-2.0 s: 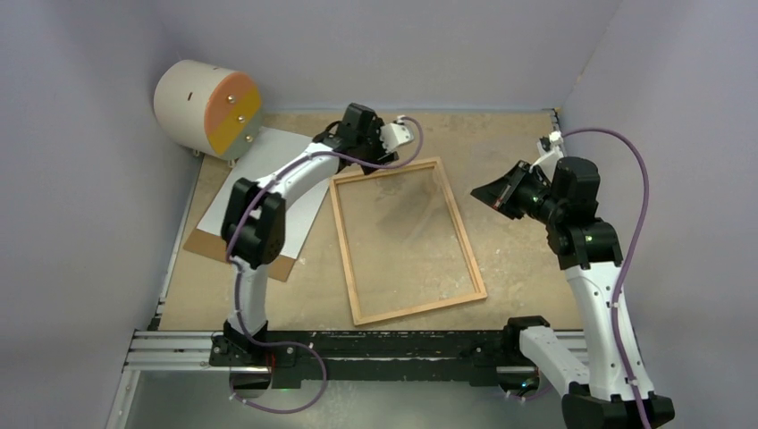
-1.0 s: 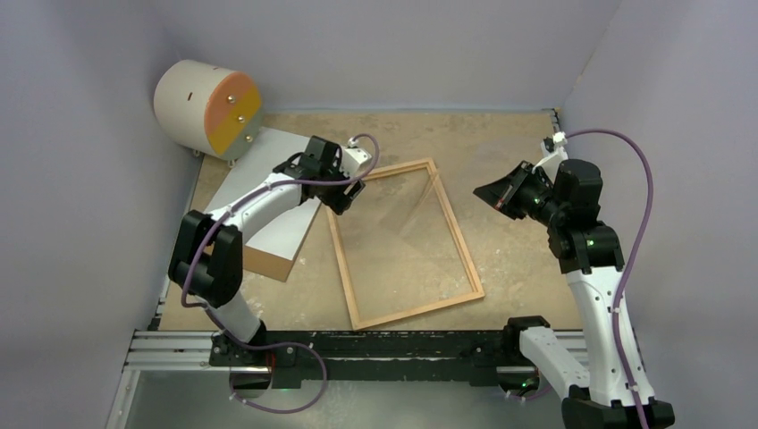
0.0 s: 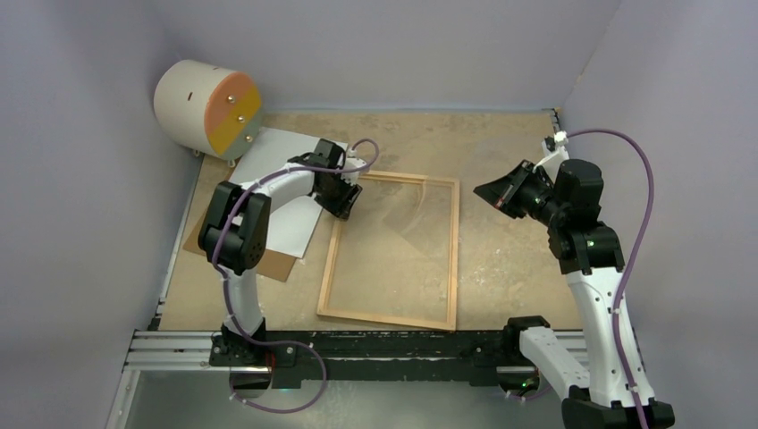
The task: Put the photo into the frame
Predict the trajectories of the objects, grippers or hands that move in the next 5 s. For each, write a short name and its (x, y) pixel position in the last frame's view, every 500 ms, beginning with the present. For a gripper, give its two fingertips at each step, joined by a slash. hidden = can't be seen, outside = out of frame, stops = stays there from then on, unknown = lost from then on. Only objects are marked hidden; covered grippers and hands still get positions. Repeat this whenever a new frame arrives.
clear plastic sheet: (456, 197) (430, 159) (424, 177) (395, 233) (390, 247) stops
robot's left gripper: (336, 209)/(347, 218) (278, 131)/(307, 141) (249, 163)/(280, 171) (285, 211)/(309, 226) (283, 211)/(306, 230) (279, 209)/(301, 230) (280, 209)/(302, 230) (286, 202)/(308, 222) (289, 196)/(312, 216) (291, 194)/(314, 214) (289, 167)/(313, 188)
robot's right gripper: (477, 187)/(477, 187) (437, 145)/(437, 145) (436, 162)/(436, 162) (423, 229)/(424, 231) (402, 259)/(431, 268) (408, 197)/(436, 201) (405, 185)/(424, 189) (389, 192)/(403, 195) (391, 213)/(396, 216) (384, 208)/(385, 209) (399, 224)/(399, 224)

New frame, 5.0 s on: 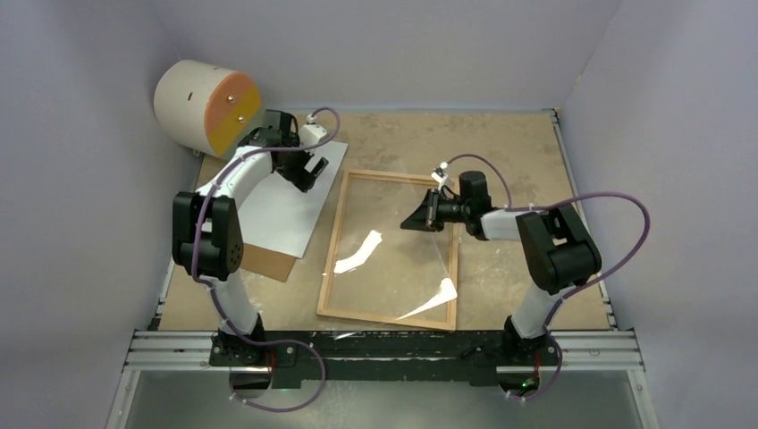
robot's left gripper: (288, 166)/(312, 187) (300, 178)/(322, 197) (317, 186)/(337, 205) (319, 185)/(339, 204) (323, 183)/(343, 202) (325, 184)/(345, 202) (316, 180)/(336, 198) (314, 193)/(332, 213) stops
robot's right gripper: (401, 224)/(401, 224) (417, 223)/(417, 223) (423, 222)/(423, 222) (422, 229)/(422, 229) (427, 230)/(427, 230) (430, 232)/(430, 232) (431, 234)/(431, 234) (430, 228)/(430, 228) (427, 222)/(427, 222) (421, 217)/(421, 217) (415, 216)/(415, 216)

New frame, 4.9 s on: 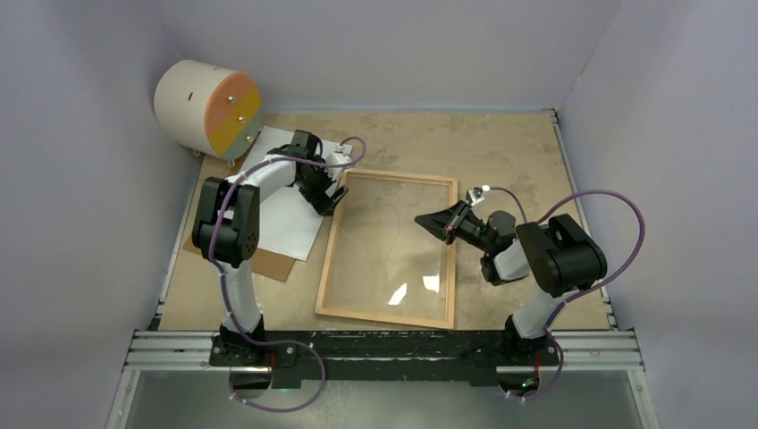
robot's right gripper: (415, 217)/(415, 217) (415, 215)/(415, 215) (412, 218)/(412, 218) (417, 217)/(417, 217) (420, 228)/(420, 228) (422, 231)/(422, 231) (415, 224)/(426, 232) (412, 226)/(434, 237) (415, 227)/(442, 236) (424, 227)/(454, 234) (422, 229)/(446, 235)

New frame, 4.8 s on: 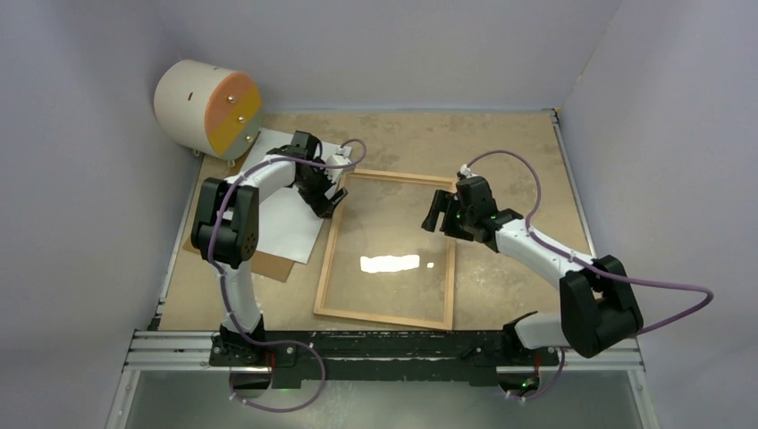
wooden picture frame: (391, 247) (399, 247) (405, 248) stops
clear plastic sheet: (391, 247) (399, 247) (405, 248) stops
white photo sheet: (282, 192) (288, 197) (290, 199) (290, 199) (290, 199) (289, 198) (288, 195) (285, 192) (289, 193) (324, 204) (377, 226)
robot's left gripper: (315, 195)/(332, 217) (317, 196)/(334, 218) (334, 193)/(349, 216) (236, 163)/(263, 182) (207, 190)/(236, 205) (206, 194)/(235, 208) (212, 192)/(238, 208) (214, 191)/(239, 209) (214, 191)/(239, 210) (223, 204)/(248, 223) (225, 203)/(250, 222)
robot's right gripper: (423, 225)/(448, 231) (428, 235)/(450, 243) (439, 218)/(464, 227) (334, 202)/(359, 201) (319, 213)/(345, 213) (317, 206)/(343, 207) (316, 198)/(335, 209) (301, 176)/(310, 191) (313, 195)/(317, 198) (339, 191)/(339, 191) (421, 230)/(421, 230)

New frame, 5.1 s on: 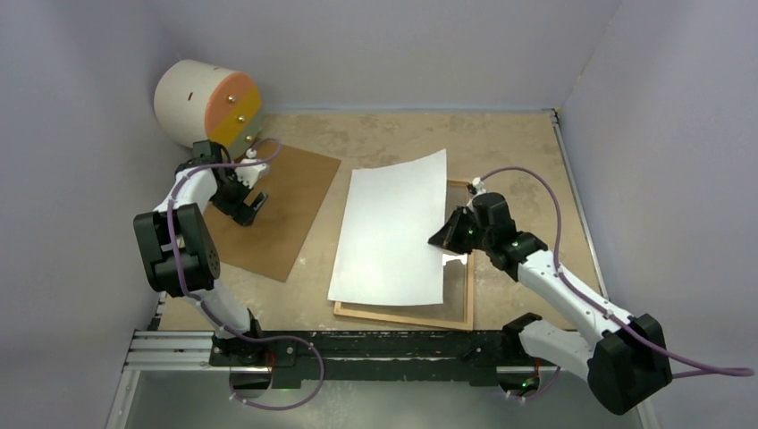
wooden picture frame: (410, 248) (410, 248) (410, 248) (410, 248) (410, 248) (410, 248) (410, 248) (411, 248) (414, 248) (420, 248) (426, 248)
white photo sheet: (392, 233) (400, 241) (404, 243) (405, 242) (407, 245) (410, 248) (410, 248) (411, 248) (414, 248) (420, 248) (426, 248)
brown backing board: (268, 206) (268, 206) (268, 206) (268, 206) (268, 206) (268, 206) (268, 206) (272, 203) (283, 194) (292, 187) (295, 184)
robot's left gripper: (226, 205)/(251, 224) (230, 208)/(254, 226) (230, 208)/(255, 227) (231, 210)/(256, 228) (231, 210)/(256, 229) (208, 195)/(237, 214) (154, 190)/(188, 200) (168, 194)/(201, 201) (185, 199)/(217, 209) (215, 195)/(244, 210) (204, 193)/(233, 208)
robot's right gripper: (430, 240)/(430, 240) (442, 255)/(442, 255) (443, 254)/(443, 254) (442, 248)/(442, 248) (433, 251)/(462, 257) (440, 227)/(472, 235) (380, 216)/(406, 219) (319, 210)/(344, 211) (311, 210)/(337, 214) (333, 206)/(358, 213) (336, 192)/(360, 197)

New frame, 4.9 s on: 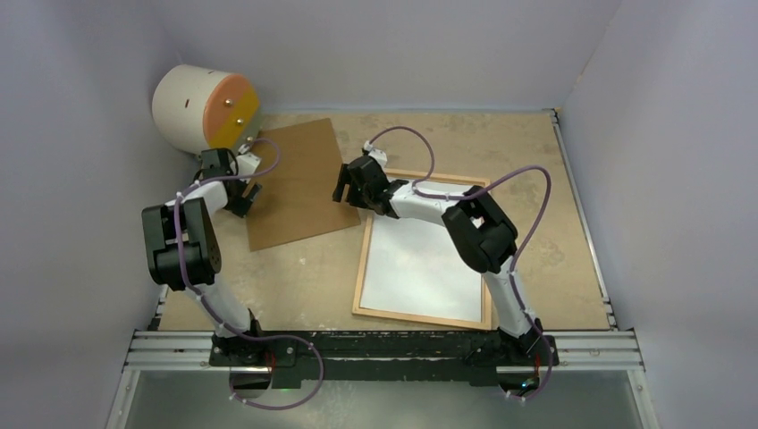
brown backing board: (296, 182) (291, 188) (296, 195) (301, 200) (301, 199) (298, 203) (297, 218) (305, 229) (305, 230) (303, 227) (304, 218)
robot's left gripper: (210, 195)/(238, 210) (201, 186)/(229, 200) (211, 185)/(237, 202) (219, 191)/(243, 211) (200, 190)/(227, 205) (220, 180)/(245, 196) (224, 184)/(249, 202) (230, 196)/(253, 217) (217, 207)/(242, 225) (230, 205)/(253, 224) (230, 203)/(250, 223)
robot's right gripper: (337, 195)/(361, 200) (331, 199)/(351, 202) (326, 247)/(342, 247) (342, 233)/(363, 234) (332, 197)/(354, 201) (336, 186)/(356, 191) (325, 232)/(343, 234) (333, 240)/(357, 244) (333, 228)/(363, 234) (332, 222)/(355, 233) (334, 205)/(347, 218)

